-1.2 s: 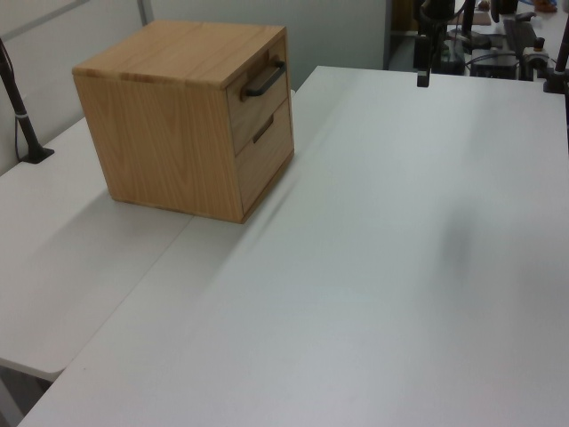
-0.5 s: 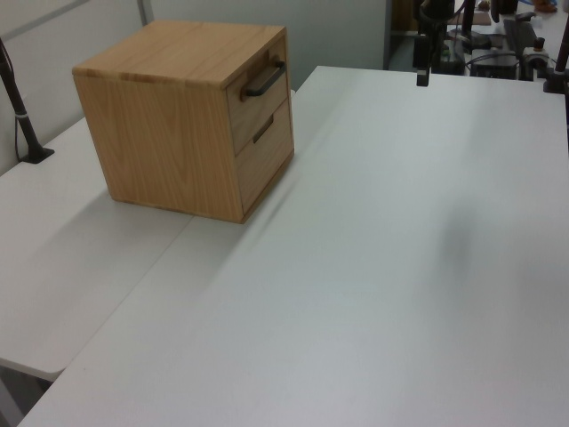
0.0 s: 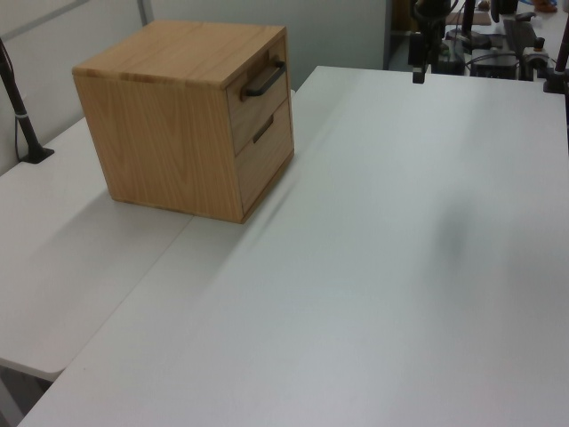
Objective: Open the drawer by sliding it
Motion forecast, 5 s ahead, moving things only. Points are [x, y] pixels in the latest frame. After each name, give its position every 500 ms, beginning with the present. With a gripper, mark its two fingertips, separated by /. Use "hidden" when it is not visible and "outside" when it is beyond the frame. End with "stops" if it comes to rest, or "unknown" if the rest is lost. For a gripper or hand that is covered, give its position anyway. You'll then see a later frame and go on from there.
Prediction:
gripper: [432, 65]/[419, 83] [433, 63]/[415, 81] [436, 60]/[401, 70] [406, 70]/[364, 66] [356, 80]/[319, 61] [314, 78]/[285, 50] [290, 87]/[268, 56] [277, 92]/[265, 75] [272, 85]/[268, 79] [272, 85]/[268, 79] [283, 86]/[279, 79]

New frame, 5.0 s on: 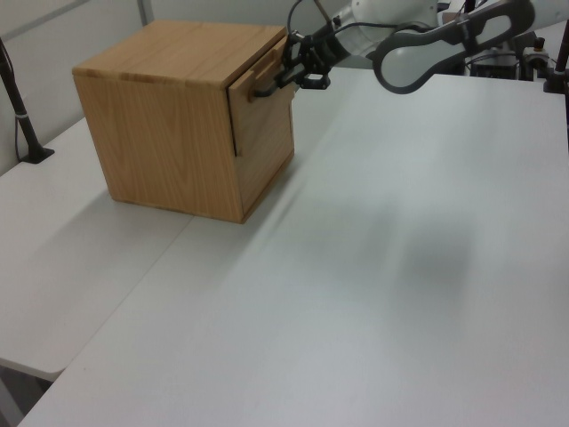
wooden drawer with black handle: [226, 94] [252, 96] [276, 99] [288, 100] [295, 101] stops
gripper: [281, 85]/[277, 79] [310, 88]/[306, 82] [339, 90]/[334, 84] [353, 91]/[348, 86] [377, 68]/[357, 50] [403, 49]/[365, 24] [421, 47]/[379, 34] [446, 56]/[412, 65] [453, 54]/[435, 74] [447, 62]/[442, 81] [433, 69]/[425, 86]

